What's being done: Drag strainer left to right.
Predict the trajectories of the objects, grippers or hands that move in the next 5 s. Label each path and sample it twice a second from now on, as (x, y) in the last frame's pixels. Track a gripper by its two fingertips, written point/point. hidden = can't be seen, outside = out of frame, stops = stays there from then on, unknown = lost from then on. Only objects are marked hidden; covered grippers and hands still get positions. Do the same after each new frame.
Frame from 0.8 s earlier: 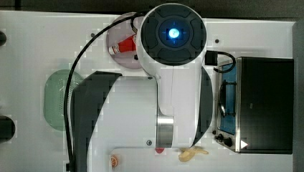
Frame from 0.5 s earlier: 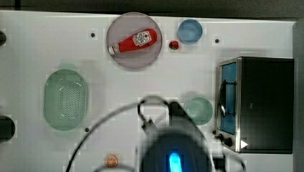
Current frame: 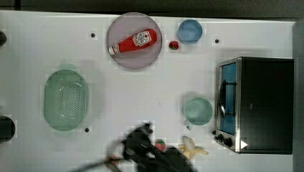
green oval strainer: (66, 100) (66, 100) (66, 100) (66, 100) (69, 101) (72, 102) (87, 102) (113, 105) (133, 101) (146, 102) (158, 103)
gripper: (171, 166)/(144, 132) (92, 116)/(68, 96) (74, 119)/(60, 100) (67, 109)/(62, 88) (82, 115)/(81, 96) (89, 114)/(88, 95) (101, 110)/(101, 91) (126, 116)/(127, 97) (143, 110)/(145, 91) (157, 112)/(159, 94) (174, 115)/(176, 97)

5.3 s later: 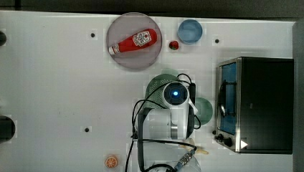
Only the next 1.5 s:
gripper: (176, 113)/(177, 94) (177, 114)/(172, 94) (179, 114)/(166, 89) (178, 121)/(154, 94)

